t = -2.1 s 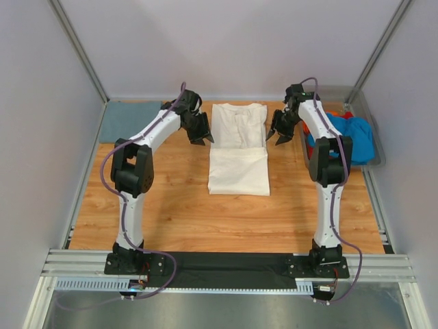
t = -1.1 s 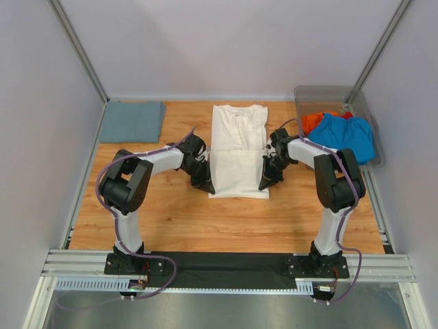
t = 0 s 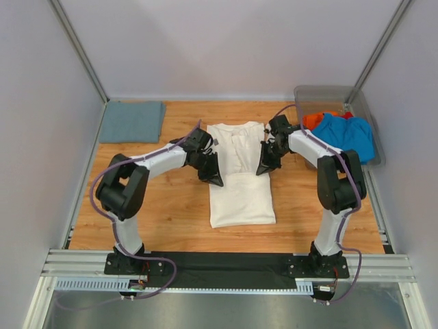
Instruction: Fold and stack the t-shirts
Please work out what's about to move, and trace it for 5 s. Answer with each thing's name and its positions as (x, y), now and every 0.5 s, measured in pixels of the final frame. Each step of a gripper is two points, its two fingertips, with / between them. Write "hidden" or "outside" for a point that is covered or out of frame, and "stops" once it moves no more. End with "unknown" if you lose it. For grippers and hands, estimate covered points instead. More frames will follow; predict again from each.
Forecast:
robot's left gripper: (222, 185)/(222, 185) (213, 178)/(213, 178) (196, 172)/(204, 171) (195, 227)/(203, 223) (202, 228)/(208, 219) (204, 224)/(206, 216) (207, 220)/(209, 214) (208, 218)/(209, 215) (209, 218)/(210, 213) stops
robot's right gripper: (258, 174)/(258, 174) (256, 171)/(256, 171) (261, 162)/(279, 165) (263, 210)/(277, 217) (263, 214)/(273, 225) (263, 213)/(273, 223) (262, 213)/(271, 223) (261, 213)/(268, 224) (262, 214)/(267, 223) stops

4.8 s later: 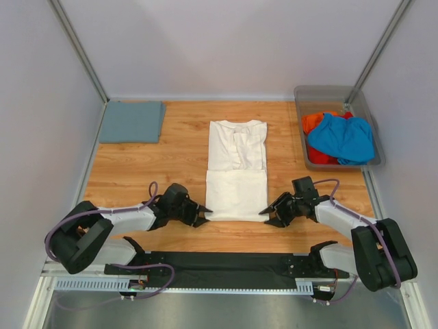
white t-shirt: (237, 173) (237, 173) (235, 181) (232, 196) (233, 185) (234, 173) (235, 160) (235, 147) (235, 146) (234, 148) (236, 162)
robot's left gripper: (208, 220)/(210, 212) (208, 215)/(208, 215) (203, 223)/(203, 223) (197, 243)/(197, 243) (200, 202)/(200, 202) (206, 155)/(206, 155) (210, 139)/(210, 139) (209, 123)/(219, 117) (200, 122)/(215, 119) (207, 156)/(220, 154) (206, 177)/(222, 174)
robot's right gripper: (260, 214)/(265, 222) (263, 219)/(263, 219) (263, 226)/(263, 226) (264, 249)/(264, 249) (265, 216)/(265, 216) (263, 167)/(263, 167) (263, 147)/(263, 147) (264, 125)/(271, 132) (261, 137)/(276, 147) (245, 156)/(260, 164) (253, 172)/(270, 180)

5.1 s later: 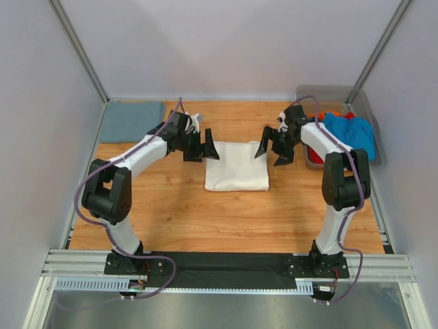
white t-shirt: (237, 167) (237, 167) (237, 167) (237, 164) (236, 157) (235, 157) (235, 158) (233, 159) (233, 162) stops
robot's left gripper: (203, 161)/(218, 158) (203, 144)/(215, 142) (209, 143)/(214, 142) (210, 141)/(210, 141) (207, 132)/(213, 131) (221, 124)/(221, 124) (230, 154)/(230, 154) (223, 158)/(226, 157) (215, 182)/(215, 182) (213, 175)/(215, 175) (205, 191)/(206, 190)
robot's right gripper: (256, 158)/(274, 165) (259, 144)/(269, 148) (260, 143)/(266, 145) (265, 142)/(265, 142) (266, 135)/(271, 138) (260, 138)/(260, 138) (246, 171)/(246, 171) (250, 165)/(250, 165) (250, 179)/(250, 179) (234, 174)/(234, 174) (246, 184)/(246, 184)

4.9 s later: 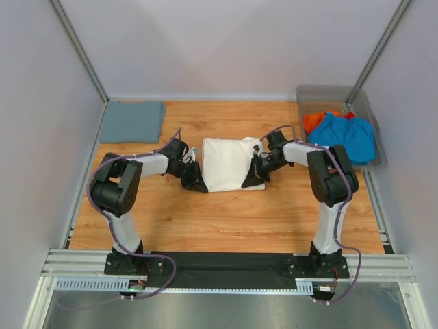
robot's left gripper: (207, 191)/(207, 191) (228, 182)/(228, 182) (223, 170)/(225, 169) (213, 144)/(215, 143) (188, 140)/(199, 137) (163, 195)/(174, 189) (160, 201)/(172, 190) (160, 189)/(171, 171) (197, 160)/(206, 144) (202, 163)/(211, 147) (213, 150)/(214, 147)
robot's right gripper: (242, 186)/(242, 186) (250, 186)/(250, 186) (253, 160)/(254, 160) (248, 142)/(248, 143) (251, 127)/(268, 132) (222, 207)/(229, 187) (209, 199)/(211, 184) (211, 180)/(211, 180) (215, 167)/(215, 167) (217, 161)/(217, 161) (215, 161)/(218, 157)

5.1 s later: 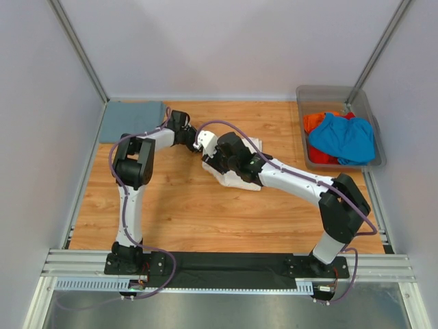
white t-shirt: (232, 162) (195, 152) (156, 129) (152, 120) (148, 112) (145, 108) (146, 108) (156, 103) (150, 114) (149, 115) (156, 112)
robot's left gripper: (213, 148)/(213, 148) (184, 128)/(184, 128) (156, 100)/(156, 100) (148, 91)/(148, 91) (144, 84)/(144, 84) (141, 81)/(141, 81) (143, 81)/(143, 81) (147, 76)/(147, 76) (148, 91)/(148, 91) (145, 89)/(145, 89) (154, 87)/(154, 87)
robot's right gripper: (214, 163)/(220, 154) (246, 159)/(262, 146) (249, 171)/(265, 159) (247, 173)/(262, 162) (245, 173)/(260, 162) (244, 175)/(258, 164) (243, 175)/(257, 164) (245, 175)/(260, 165) (244, 178)/(258, 168) stops

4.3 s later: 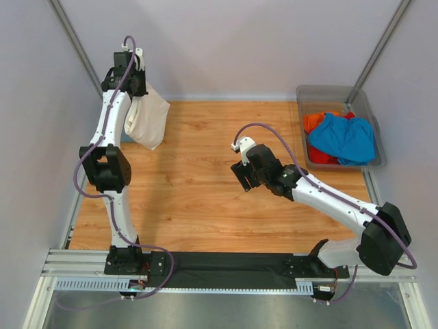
white t-shirt: (146, 116) (154, 113) (161, 111) (169, 110) (157, 110) (146, 114) (139, 116) (136, 118) (134, 121) (131, 122) (130, 122)
robot's left gripper: (143, 91)/(143, 91) (153, 87)/(153, 87) (155, 84)/(155, 84) (163, 87)/(163, 87) (151, 86)/(151, 86) (141, 86)/(141, 86) (134, 95)/(134, 95) (123, 97)/(123, 97) (117, 105)/(117, 105) (115, 112)/(115, 112) (98, 109)/(117, 104)
robot's right gripper: (242, 180)/(256, 170) (241, 179)/(255, 168) (240, 179)/(254, 168) (242, 179)/(256, 169) (241, 181)/(255, 170) (239, 180)/(252, 170) (232, 180)/(245, 170) (226, 178)/(239, 168) (224, 175)/(237, 165) (226, 174)/(239, 165) (230, 177)/(243, 169)

